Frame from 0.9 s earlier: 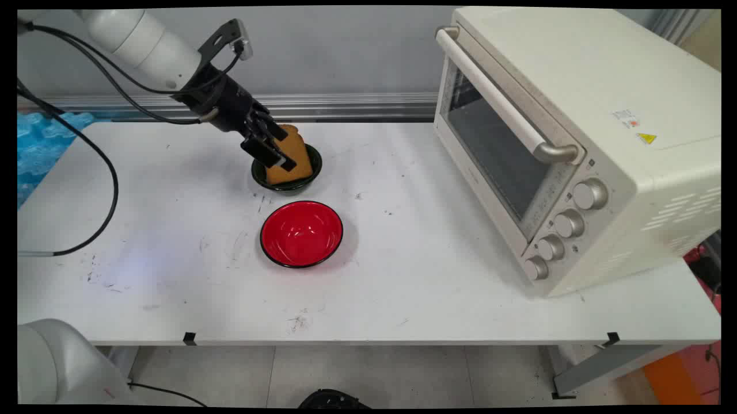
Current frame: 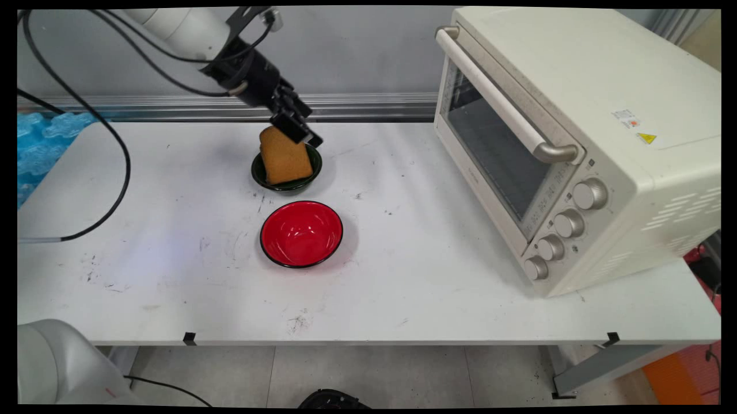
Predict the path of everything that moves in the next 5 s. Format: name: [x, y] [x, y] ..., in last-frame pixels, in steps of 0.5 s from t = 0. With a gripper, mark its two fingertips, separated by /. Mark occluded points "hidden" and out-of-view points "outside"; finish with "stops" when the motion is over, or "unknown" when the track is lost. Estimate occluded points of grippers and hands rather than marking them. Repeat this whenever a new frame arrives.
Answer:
glass oven door with handle: [503, 143] [503, 143] [503, 143] [503, 143] [503, 143] [503, 143] [503, 143] [503, 143] [500, 143] [497, 144] [489, 146]
black robot gripper: [318, 143]/[307, 113] [345, 123]/[339, 105] [370, 104]/[369, 97] [401, 86]/[400, 82] [429, 64]/[427, 59] [457, 49]/[454, 45] [478, 43]/[473, 39] [484, 50]/[479, 45] [481, 60]/[476, 55] [476, 70]/[471, 65] [462, 80]/[457, 74]

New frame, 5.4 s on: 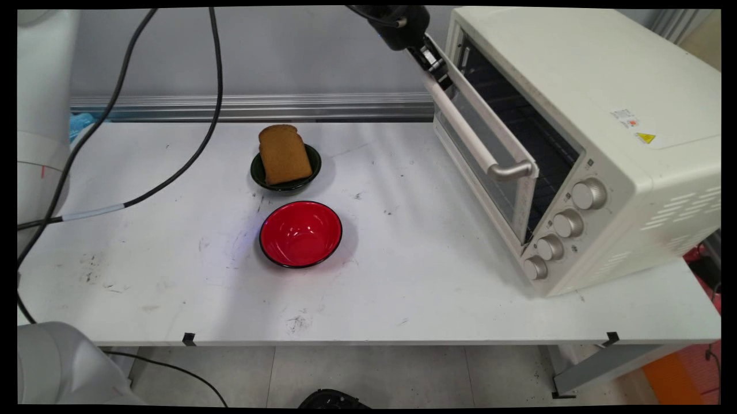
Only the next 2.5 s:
glass oven door with handle: [481, 148] [469, 152] [458, 158] [447, 164] [434, 174] [426, 182]
black robot gripper: [449, 87]/[444, 82] [430, 99]/[426, 93] [412, 112]/[408, 106] [394, 126]/[391, 120] [377, 141]/[374, 135] [362, 155]/[359, 148]

